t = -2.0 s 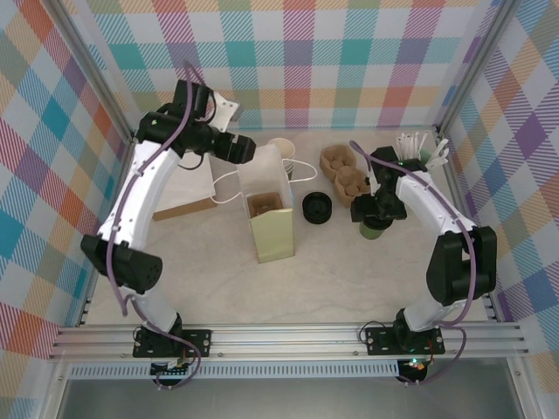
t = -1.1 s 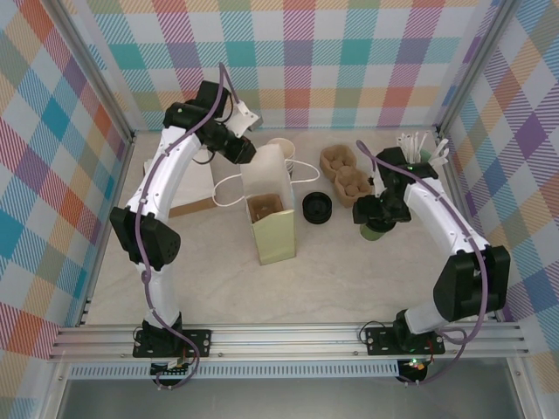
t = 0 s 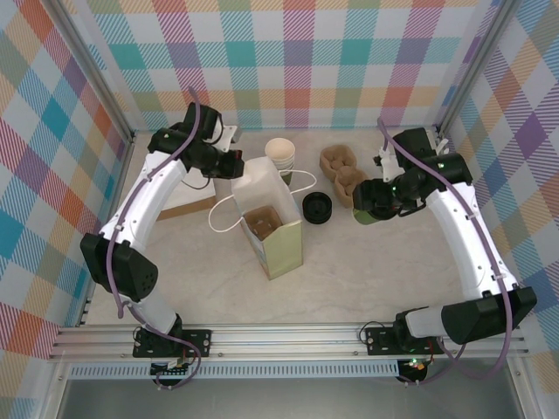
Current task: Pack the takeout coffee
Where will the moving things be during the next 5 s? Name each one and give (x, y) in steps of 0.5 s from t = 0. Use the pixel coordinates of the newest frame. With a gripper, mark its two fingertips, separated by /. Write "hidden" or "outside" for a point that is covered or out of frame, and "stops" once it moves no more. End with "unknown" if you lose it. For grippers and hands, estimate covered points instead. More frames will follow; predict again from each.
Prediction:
green coffee cup with black lid: (373, 208) (365, 195) (331, 186) (291, 188) (270, 201) (270, 206) (275, 213) (278, 216) (279, 219) (280, 221) hidden
robot's left gripper: (242, 172)/(242, 172) (234, 170)/(246, 171) (216, 160)/(236, 161) (220, 176)/(240, 173) (226, 188)/(242, 185) stops
robot's right gripper: (358, 203)/(387, 202) (353, 191)/(381, 190) (318, 181)/(346, 174) (268, 186)/(295, 176) (252, 202)/(278, 191) (251, 207)/(277, 196) (260, 212)/(285, 201) (264, 218)/(288, 205) (264, 221)/(288, 207) (267, 227)/(290, 213) (269, 230)/(291, 215)

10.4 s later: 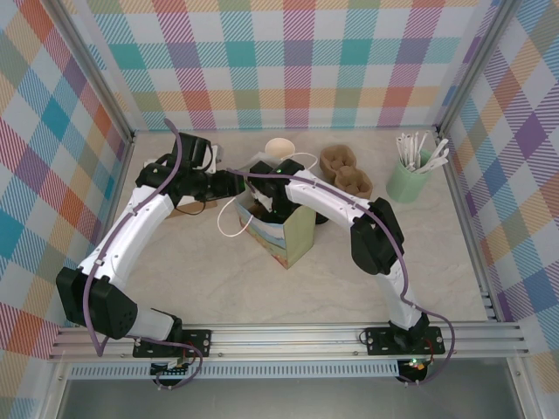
robot's left gripper: (223, 191)/(242, 187) (224, 191)/(242, 186) (223, 192)/(242, 187) (224, 191)/(242, 187) (223, 191)/(244, 186) (218, 194)/(241, 190) (207, 199)/(232, 196) (197, 201)/(225, 198) (198, 193)/(225, 190) stops
robot's right gripper: (273, 238)/(293, 223) (273, 239)/(293, 224) (273, 239)/(293, 224) (272, 239)/(294, 223) (271, 238)/(295, 221) (268, 236)/(293, 220) (267, 231)/(292, 215) (266, 220)/(292, 204) (264, 204)/(292, 187) (265, 197)/(293, 180) (276, 178)/(306, 163)

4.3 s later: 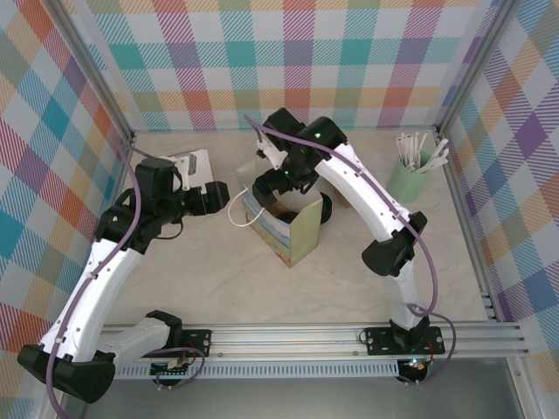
white wrapped straw: (411, 161) hidden hidden hidden hidden hidden hidden hidden (418, 155) (372, 151) (326, 154)
robot's left gripper: (198, 194)/(225, 191) (200, 193)/(227, 190) (197, 190)/(225, 186) (189, 194)/(218, 190) (189, 197)/(218, 193) stops
robot's right gripper: (264, 200)/(293, 182) (268, 187)/(297, 171) (310, 162)/(341, 152) (376, 162)/(407, 159) (410, 163)/(431, 162) (412, 155)/(425, 154) (419, 154)/(424, 154) (425, 152)/(426, 152) (436, 142)/(438, 142) (417, 129)/(419, 129) (355, 145)/(356, 145)

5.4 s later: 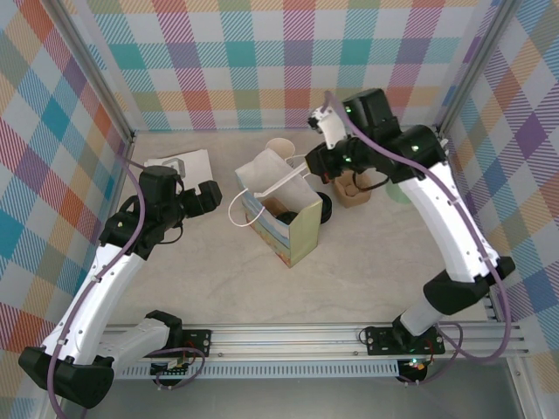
robot's left gripper: (184, 199)/(214, 190) (183, 198)/(214, 190) (183, 199)/(213, 190) (182, 198)/(214, 188) (173, 193)/(202, 179) (186, 186)/(211, 181) (203, 182)/(224, 184) (206, 185)/(218, 187) (209, 186)/(215, 187) (209, 183)/(215, 184) (211, 182)/(211, 182)
robot's right gripper: (307, 161)/(308, 161) (271, 176)/(272, 175) (262, 182)/(270, 175) (266, 174)/(280, 162) (280, 172)/(304, 154) (312, 174)/(346, 157) (329, 177)/(364, 162) stops

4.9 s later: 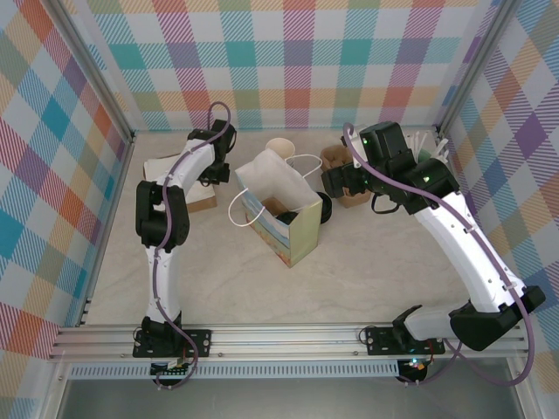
white paper napkin: (180, 179) (177, 173) (203, 145) (234, 135) (245, 140) (237, 136) (257, 146) (278, 159) (279, 170) (279, 181) (279, 188)
robot's left gripper: (210, 182)/(211, 182) (203, 167)/(203, 167) (203, 130)/(203, 130) (227, 115)/(227, 115) (242, 121)/(242, 121) (249, 122)/(249, 122) (231, 120)/(243, 134) (192, 150)/(215, 163) (183, 160)/(208, 171) stops
robot's right gripper: (330, 177)/(365, 164) (328, 176)/(363, 163) (306, 172)/(334, 151) (275, 167)/(289, 130) (245, 163)/(254, 125) (243, 148)/(245, 140) (265, 152)/(266, 151) (284, 160)/(284, 159) (271, 167)/(272, 166) (269, 184)/(269, 183) (273, 202)/(273, 201)

